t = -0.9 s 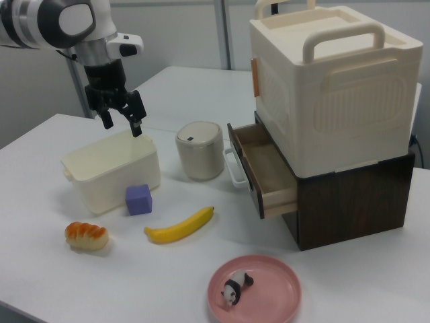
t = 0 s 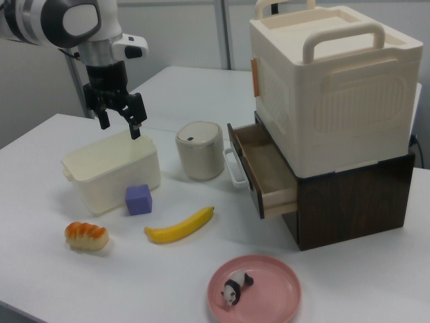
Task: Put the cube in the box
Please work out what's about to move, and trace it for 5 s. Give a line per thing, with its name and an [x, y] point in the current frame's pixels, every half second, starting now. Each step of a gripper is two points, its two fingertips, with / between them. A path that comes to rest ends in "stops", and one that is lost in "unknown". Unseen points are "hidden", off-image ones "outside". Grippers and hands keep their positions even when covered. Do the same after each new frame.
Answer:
gripper: [136, 137]/[108, 128] [136, 138]/[107, 129] [136, 137]/[107, 129] [138, 133]/[107, 127] [143, 136]/[105, 138] [151, 145]/[115, 150] [153, 157]/[120, 164] [151, 173]/[119, 180] [151, 180]/[120, 187] [150, 187]/[120, 195] [153, 189]/[123, 197]

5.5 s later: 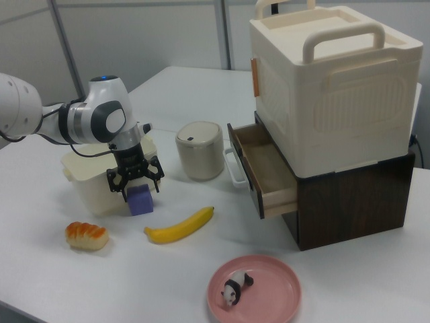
purple cube: [140, 200] [145, 184] [147, 167] [135, 148] [120, 141] [106, 137] [114, 159] hidden hidden hidden hidden
gripper: [157, 192]/[128, 201] [155, 195]/[137, 202] [159, 162]/[141, 169] [147, 140]/[128, 148] [127, 140]/[108, 147] [115, 133]/[96, 140] [101, 126]/[76, 134] [103, 120]/[71, 129] [119, 117]/[85, 121] [137, 113]/[106, 108] [138, 119]/[108, 112]

